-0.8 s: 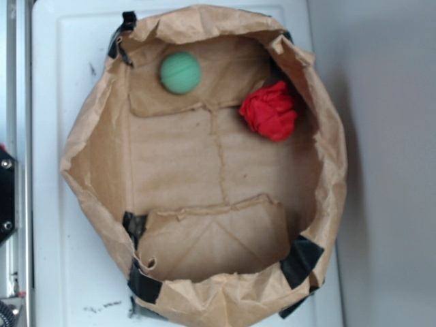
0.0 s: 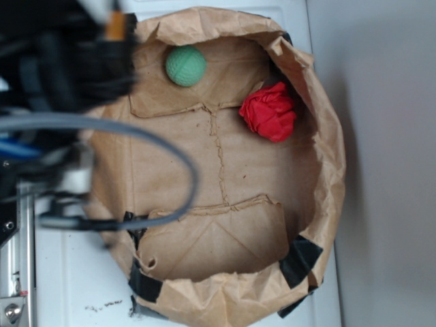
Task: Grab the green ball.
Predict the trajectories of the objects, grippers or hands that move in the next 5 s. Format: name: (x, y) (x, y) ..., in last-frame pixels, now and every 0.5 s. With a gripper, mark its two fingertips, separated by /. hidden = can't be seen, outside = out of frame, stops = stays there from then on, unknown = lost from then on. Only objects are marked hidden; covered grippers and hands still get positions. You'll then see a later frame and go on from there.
green ball: (185, 65) (190, 71) hidden hidden hidden hidden (194, 75) hidden hidden hidden hidden
robot gripper: (24, 48)/(121, 53) (177, 22)/(261, 46) (175, 53)/(246, 90) (154, 102)/(212, 148) (150, 72)/(202, 118) (158, 37)/(208, 80) (175, 34)/(223, 73) (180, 54)/(225, 93) (175, 72)/(215, 110) (163, 77)/(201, 116) (180, 64)/(218, 100)

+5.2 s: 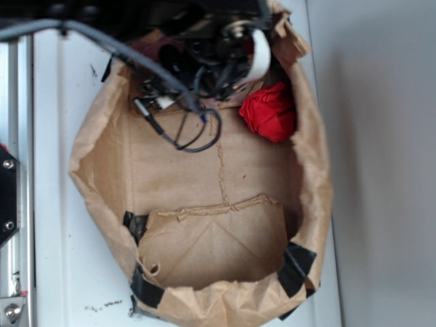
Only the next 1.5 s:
robot gripper: (189, 58)/(228, 92) (199, 58)/(234, 87) (197, 58)/(230, 87) (222, 56)/(254, 84)

